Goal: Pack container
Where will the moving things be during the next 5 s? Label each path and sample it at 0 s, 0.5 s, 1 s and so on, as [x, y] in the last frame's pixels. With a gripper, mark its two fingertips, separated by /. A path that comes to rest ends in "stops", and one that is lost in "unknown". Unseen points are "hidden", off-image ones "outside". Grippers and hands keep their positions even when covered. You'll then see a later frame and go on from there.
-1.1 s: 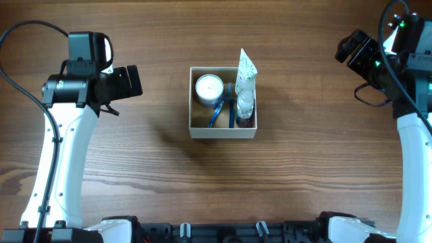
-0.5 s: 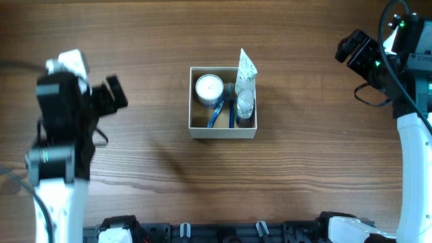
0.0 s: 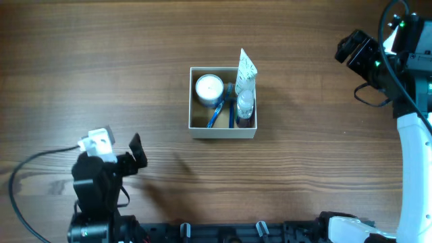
robot's left gripper: [102, 142]/[137, 135] [115, 148]/[149, 145] stops
robot's right gripper: [342, 45]/[373, 67] [342, 45]/[373, 67] [342, 45]/[373, 67] [341, 49]/[373, 71] [351, 88]/[397, 95] [315, 141]/[353, 140] [306, 149]/[342, 148] stops

